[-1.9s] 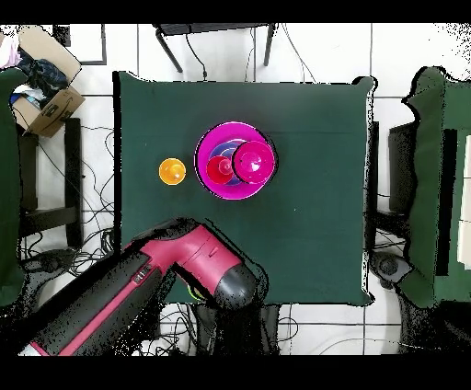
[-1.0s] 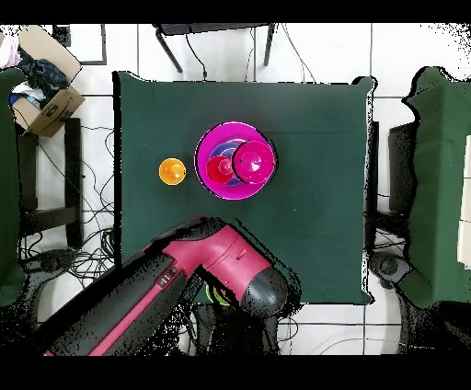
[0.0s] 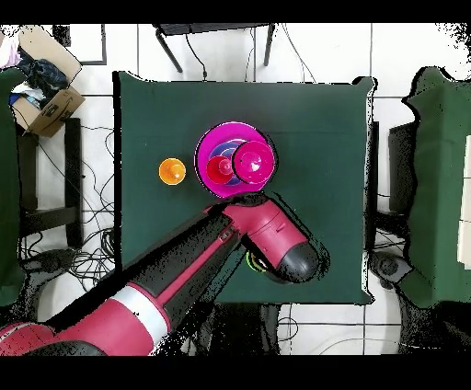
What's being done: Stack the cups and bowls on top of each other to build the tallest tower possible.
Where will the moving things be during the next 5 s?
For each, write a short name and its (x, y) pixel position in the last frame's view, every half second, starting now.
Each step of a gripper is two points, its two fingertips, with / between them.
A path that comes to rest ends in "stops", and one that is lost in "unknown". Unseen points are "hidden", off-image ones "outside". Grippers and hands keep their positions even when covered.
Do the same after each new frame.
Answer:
green cup: (262, 257) (259, 242) (259, 230) (258, 220) (255, 213) (256, 209) (256, 205) (252, 193) (249, 183) (247, 169) (255, 166)
gripper: (267, 244)/(267, 244) (263, 229)/(263, 229) (265, 216)/(265, 216) (264, 206)/(264, 206) (259, 198)/(259, 198) (261, 196)/(261, 196) (261, 191)/(261, 191) (257, 183)/(257, 183) (252, 164)/(252, 164) (250, 154)/(250, 154) (258, 152)/(258, 152)

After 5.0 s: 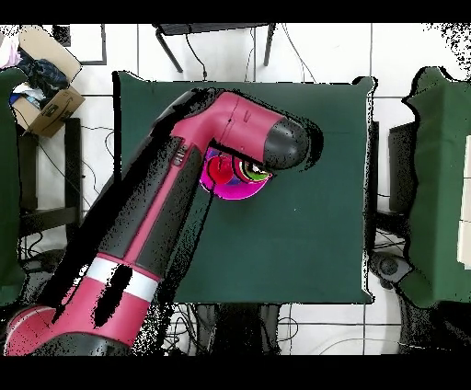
gripper: (258, 152)/(258, 152) (262, 157)/(262, 157) (262, 158)/(262, 158) (258, 168)/(261, 152) (255, 171)/(257, 155) (249, 166)/(250, 150) (243, 155)/(244, 137) (235, 152)/(236, 134) (219, 150)/(224, 133) (218, 156)/(226, 142) (204, 157)/(211, 141)

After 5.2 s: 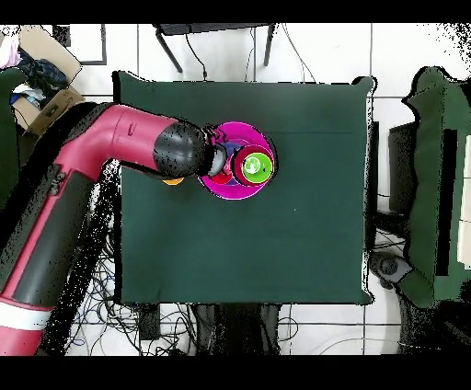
gripper: (202, 157)/(208, 141) (194, 161)/(201, 145) (172, 180)/(179, 164) (167, 177)/(174, 162) (175, 172)/(182, 157) (194, 172)/(201, 158) (198, 180)/(203, 166) (193, 182)/(198, 168) (196, 179)/(202, 165) (198, 174)/(203, 160) (186, 174)/(190, 159)

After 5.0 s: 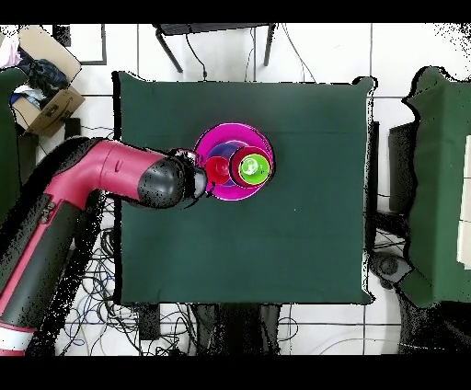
gripper: (188, 174)/(192, 158) (177, 173)/(179, 157) (178, 168)/(180, 153) (179, 164)/(182, 148) (181, 162)/(184, 147) (183, 162)/(185, 147) (186, 168)/(188, 154) (191, 173)/(192, 159) stops

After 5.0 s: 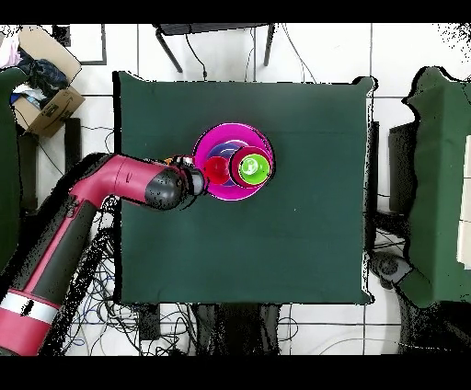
gripper: (191, 174)/(191, 160) (185, 173)/(185, 159) (174, 173)/(174, 158) (171, 173)/(171, 159) (173, 175)/(172, 160) (181, 179)/(180, 165) (186, 185)/(185, 171) (183, 190)/(182, 177) (178, 192)/(176, 178) (177, 193)/(176, 179) (181, 196)/(180, 182)

